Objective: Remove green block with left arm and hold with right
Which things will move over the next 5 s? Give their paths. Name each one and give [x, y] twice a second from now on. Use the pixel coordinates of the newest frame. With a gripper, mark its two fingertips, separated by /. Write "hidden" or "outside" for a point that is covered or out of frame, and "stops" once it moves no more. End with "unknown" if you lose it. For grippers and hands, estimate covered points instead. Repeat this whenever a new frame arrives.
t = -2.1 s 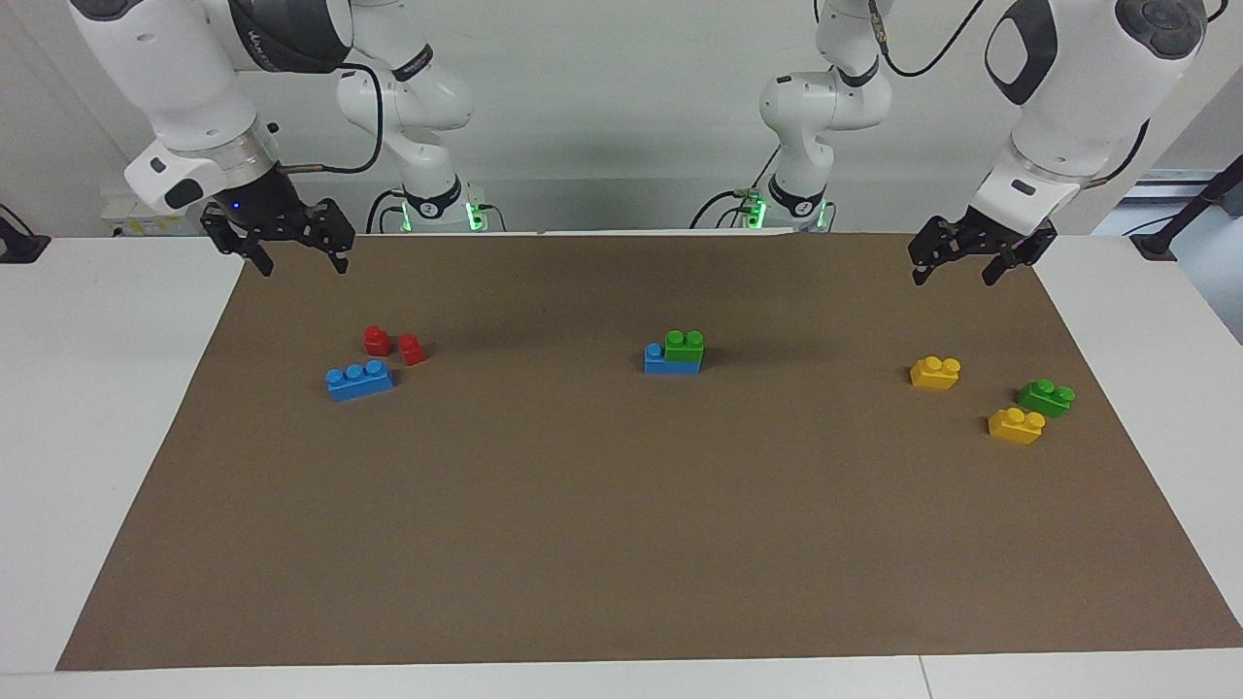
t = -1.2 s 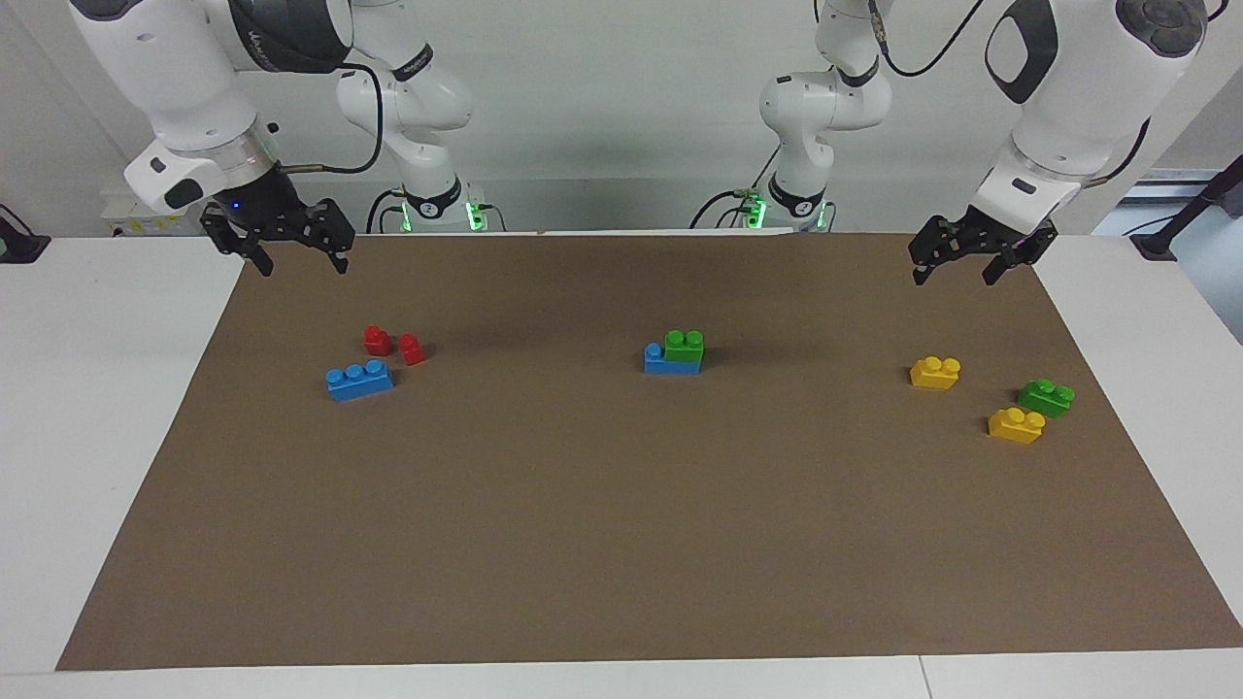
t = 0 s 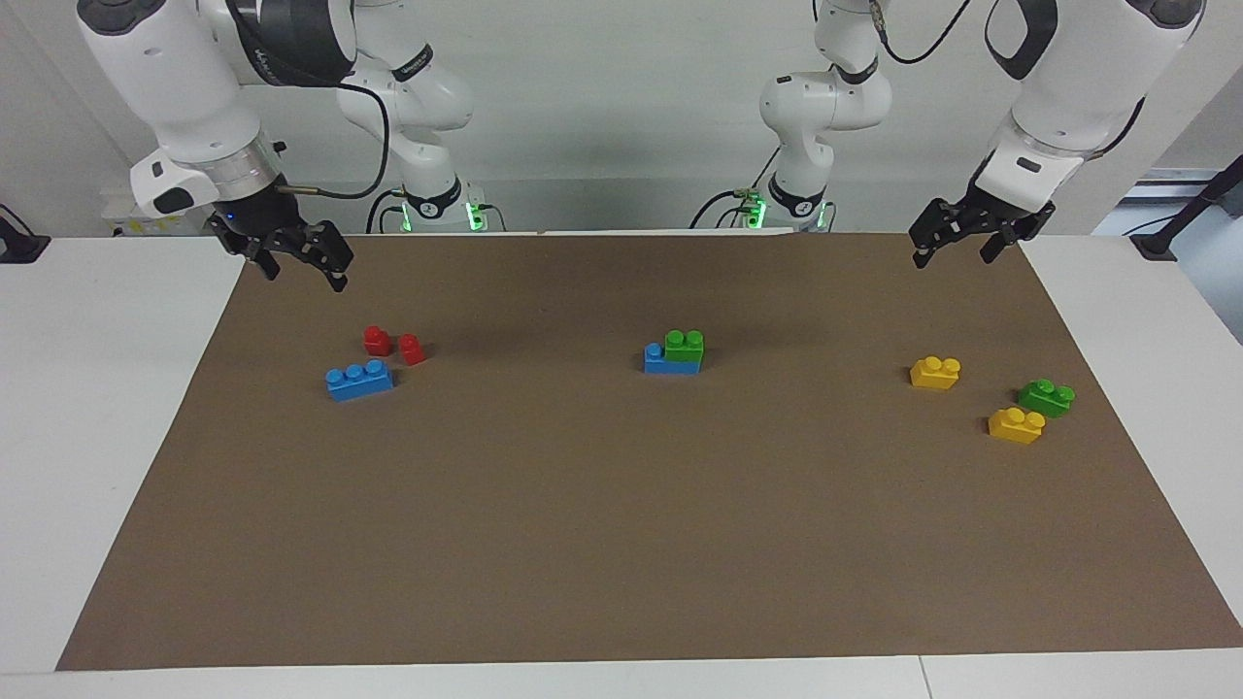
robot's left gripper: [920, 265]/[981, 257] [908, 266]/[965, 253] [868, 283]/[904, 250] [825, 303]/[837, 262] [785, 323]/[779, 280] [749, 351]/[738, 307] [732, 357]/[718, 315] [719, 360]/[705, 319] [712, 367]/[698, 327] [708, 367]/[694, 327] [702, 369]/[689, 329]
robot's right gripper: [293, 275]/[351, 290] [375, 269]/[416, 298] [407, 266]/[433, 303] [430, 271]/[446, 311] [479, 272]/[491, 315] [510, 281]/[515, 327] [548, 296]/[550, 340] [577, 304]/[582, 345] [595, 309]/[600, 349] [611, 313]/[616, 351] [623, 314]/[629, 352]

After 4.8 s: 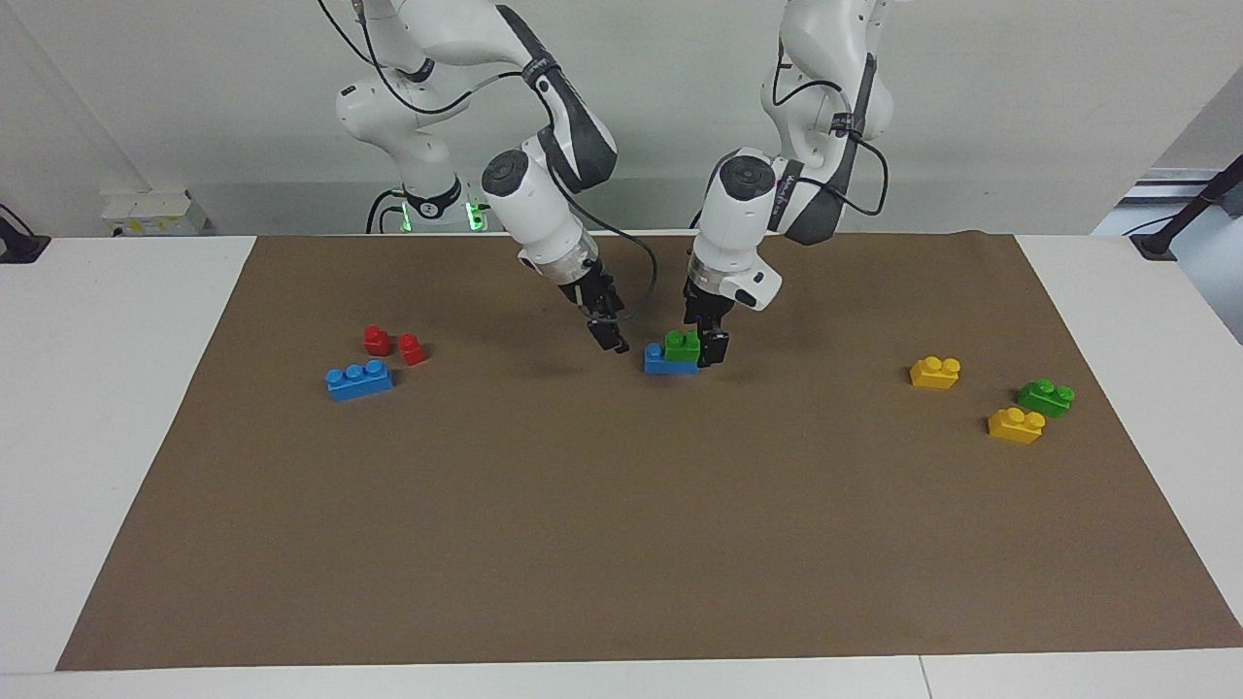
green block: [684, 346] [684, 346] [684, 346] [684, 346] [684, 346] [684, 346] [684, 346] [685, 347] [686, 346] [686, 347] [717, 352]
robot's left gripper: [703, 367]/[690, 328] [702, 369]/[688, 329] [702, 369]/[688, 330] [699, 370]/[686, 330] [699, 370]/[686, 330] [699, 370]/[686, 330] [699, 370]/[686, 330] [699, 370]/[686, 330] [698, 368]/[689, 339] [698, 364]/[694, 349] [722, 367]/[716, 352]
robot's right gripper: [620, 312]/[624, 350] [623, 321]/[631, 358] [628, 325]/[637, 363] [635, 331]/[644, 369] [643, 337]/[649, 376] [645, 343]/[650, 382] [649, 354]/[653, 382] [653, 360]/[656, 375] stops

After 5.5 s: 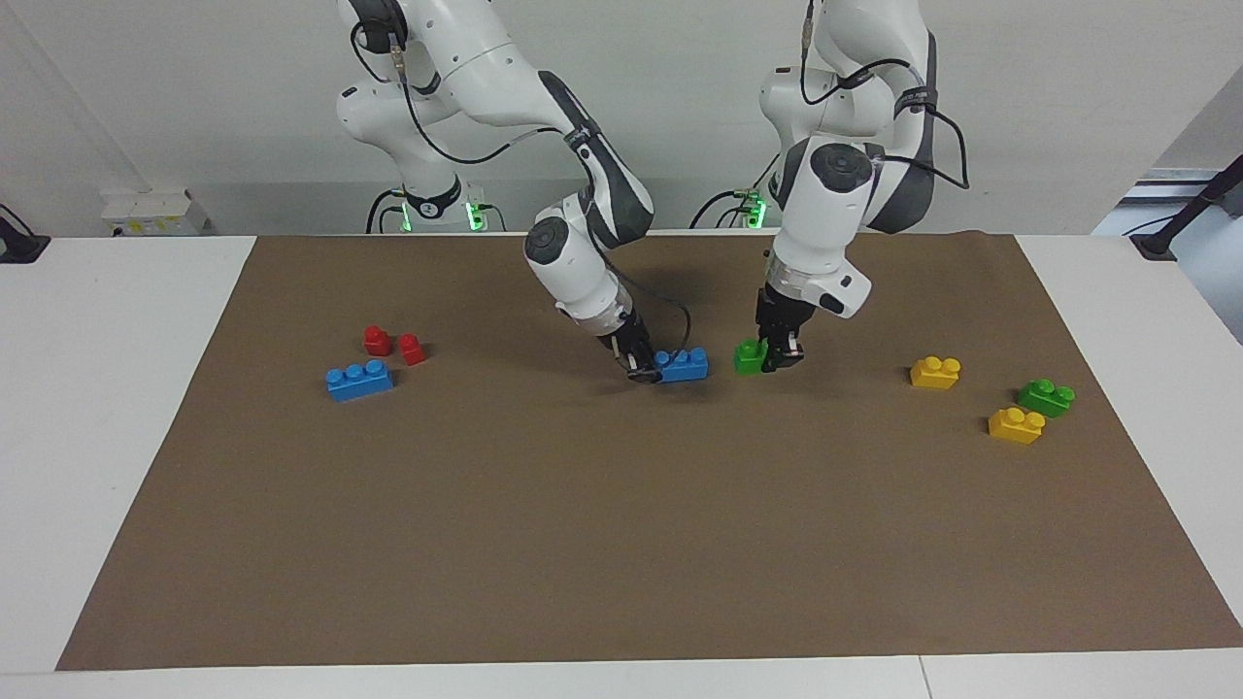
green block: [754, 357] [804, 364] [865, 367] [907, 389] [916, 403] [925, 414] [928, 424] stops
long blue block: [680, 365] [680, 365] [672, 369] [534, 371] [474, 387] [428, 401] [411, 411] stops
robot's left gripper: [770, 372]/[764, 357] [846, 384]/[844, 368] [887, 389]/[889, 374] [917, 407]/[920, 392] [923, 426]/[926, 412] [943, 428]/[946, 414] [940, 447]/[944, 433] [936, 450]/[945, 431] [924, 459]/[945, 424] [937, 424]/[972, 397] [951, 378]/[1004, 363]
robot's right gripper: [656, 365]/[658, 380] [656, 365]/[658, 380] [629, 371]/[631, 387] [509, 376]/[512, 392] [438, 395]/[442, 410] [407, 405]/[409, 421] [384, 417]/[384, 434] [392, 416]/[392, 432] [392, 416]/[392, 432] [386, 409]/[384, 444] [372, 398]/[370, 436]

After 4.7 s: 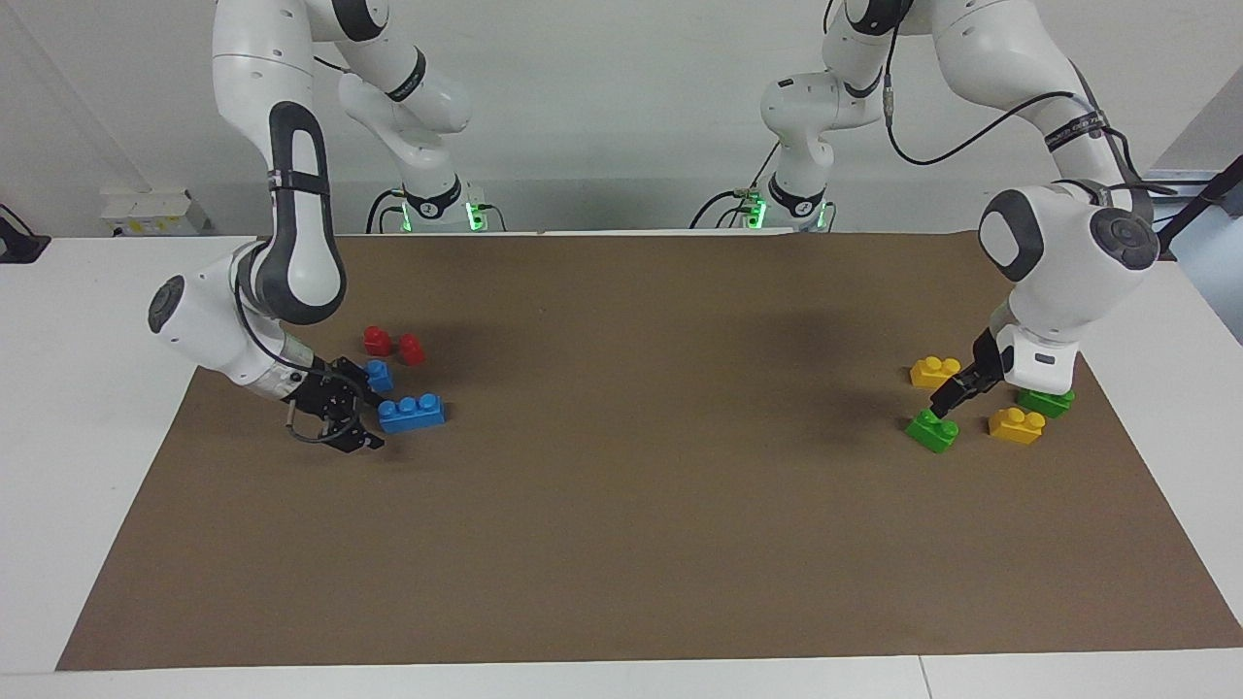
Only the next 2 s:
robot's left gripper: [943, 409]/[986, 386] [950, 361]/[1005, 350] [943, 312]/[1006, 308] [925, 304]/[990, 302] [938, 293]/[1003, 288]
robot's right gripper: [383, 407]/[380, 444] [360, 388]/[361, 427] [316, 339]/[341, 377] [286, 273]/[332, 294] [268, 246]/[331, 250]

